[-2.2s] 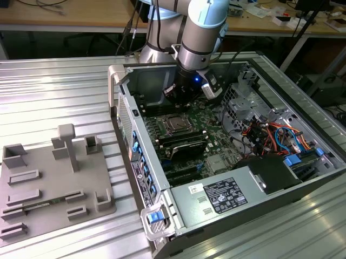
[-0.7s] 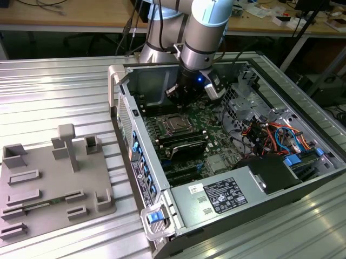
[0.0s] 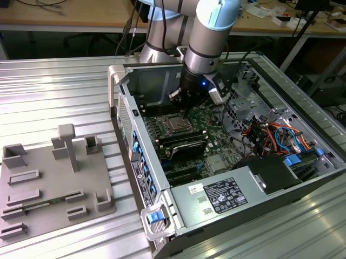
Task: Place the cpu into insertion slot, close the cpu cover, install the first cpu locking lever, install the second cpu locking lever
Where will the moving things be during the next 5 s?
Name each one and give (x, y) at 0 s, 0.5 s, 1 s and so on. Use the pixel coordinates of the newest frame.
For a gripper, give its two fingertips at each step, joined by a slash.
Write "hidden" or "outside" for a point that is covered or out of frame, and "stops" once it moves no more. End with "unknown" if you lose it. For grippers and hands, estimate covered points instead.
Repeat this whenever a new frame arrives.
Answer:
gripper: (185, 113)/(185, 113) (186, 113)/(186, 113) (187, 113)/(187, 113) (189, 115)/(189, 115) (191, 119)/(191, 119) (192, 123)/(192, 123) (190, 124)/(190, 124) (186, 125)/(186, 125) (183, 126)/(182, 126) stops

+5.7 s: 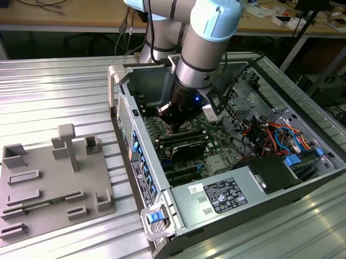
gripper: (176, 128)/(176, 128) (174, 130)/(174, 130) (174, 129)/(173, 130) (172, 131)/(172, 131) (171, 131)/(171, 131) stops

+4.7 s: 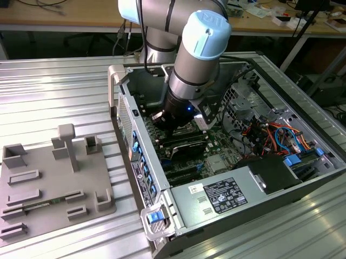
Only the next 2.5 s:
gripper: (169, 132)/(169, 132) (170, 134)/(170, 134) (171, 133)/(170, 133) (171, 127)/(171, 128) (172, 124)/(172, 124) (175, 121)/(175, 121)

